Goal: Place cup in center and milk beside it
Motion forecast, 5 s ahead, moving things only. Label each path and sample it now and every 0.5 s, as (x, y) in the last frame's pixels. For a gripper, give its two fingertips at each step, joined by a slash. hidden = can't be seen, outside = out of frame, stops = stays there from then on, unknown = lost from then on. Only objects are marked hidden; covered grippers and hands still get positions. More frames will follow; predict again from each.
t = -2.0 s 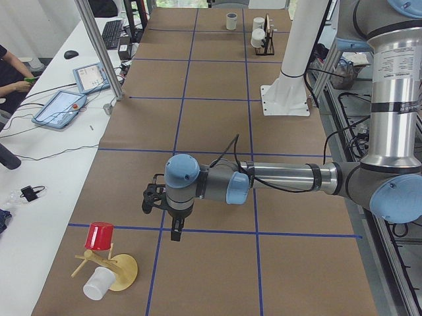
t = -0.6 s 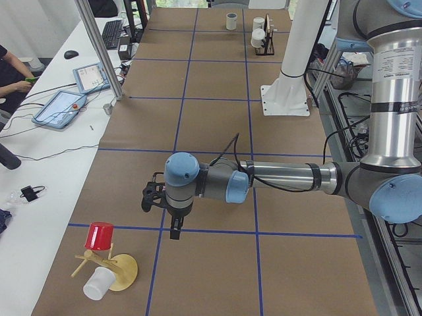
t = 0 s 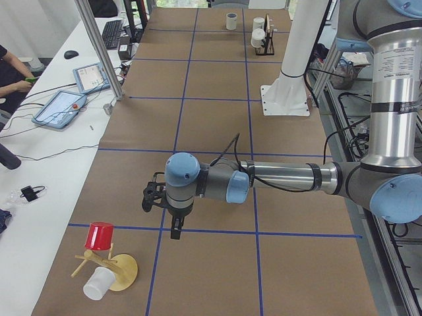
white mug: (231, 21) (231, 21) (231, 21) (231, 21) (231, 21) (231, 21) (228, 21) (225, 21) (204, 18) (186, 28) (185, 62)
robot's left gripper: (177, 234)/(181, 209) (176, 233)/(181, 208) (174, 230)/(179, 206) (173, 229)/(179, 205) (173, 228)/(178, 204) (173, 225)/(178, 202) stops
robot's right gripper: (211, 9)/(214, 4) (209, 8)/(212, 3) (211, 10)/(214, 5) (223, 13)/(223, 8) (231, 15)/(229, 11) (233, 17)/(232, 13) (234, 19)/(233, 16) (228, 18)/(228, 18) (203, 11)/(203, 11) (184, 21)/(184, 20) (185, 57)/(185, 57)

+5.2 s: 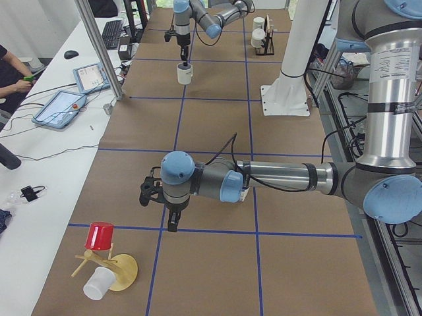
white mug: (185, 74) (188, 88) stops
robot's left gripper: (174, 226)/(179, 202) (175, 229)/(180, 205) (175, 228)/(180, 204) (174, 198)/(180, 176) (205, 172)/(213, 153) (229, 177)/(237, 159) (234, 177)/(242, 159) (236, 177)/(243, 159) (234, 179)/(242, 161) (237, 181)/(244, 164) (239, 184)/(246, 167)
robot's right gripper: (187, 67)/(187, 67) (191, 82)/(191, 82) (189, 83)/(190, 82) (185, 79)/(187, 72) (184, 64)/(187, 57) (184, 58)/(188, 52) (183, 50)/(186, 45) (184, 46)/(187, 40) stops

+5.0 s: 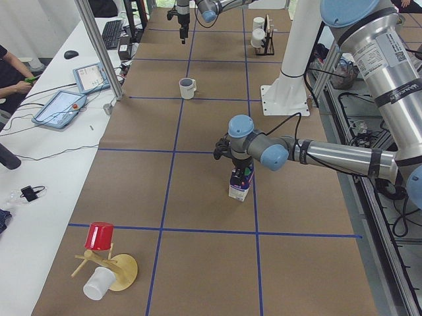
blue and white milk carton: (241, 182) (232, 169) (224, 157) (210, 134) (196, 112) (183, 91) (185, 91) stops
robot's left gripper: (239, 184)/(246, 167) (238, 175)/(242, 165) (223, 154)/(226, 145) (191, 112)/(193, 105) (182, 94)/(183, 87) (182, 86)/(183, 80) (184, 85)/(185, 79) (185, 86)/(186, 79) (178, 82)/(180, 70) (174, 113)/(178, 100) (173, 174)/(175, 155)
robot's right gripper: (185, 46)/(188, 40) (185, 46)/(188, 40) (185, 46)/(188, 40) (185, 43)/(188, 37) (187, 41)/(190, 36) (187, 41)/(190, 36) (188, 41)/(191, 36) (188, 41)/(191, 36) (188, 40)/(191, 35) (193, 30)/(196, 25) (205, 18)/(207, 13)

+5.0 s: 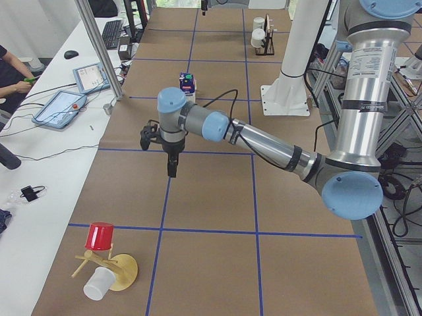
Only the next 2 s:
robot's left gripper: (173, 179)/(176, 160) (183, 225)/(186, 202) (185, 232)/(187, 209) stops
robot's right gripper: (206, 17)/(208, 13) (210, 12)/(212, 8) (211, 8)/(214, 4) stops

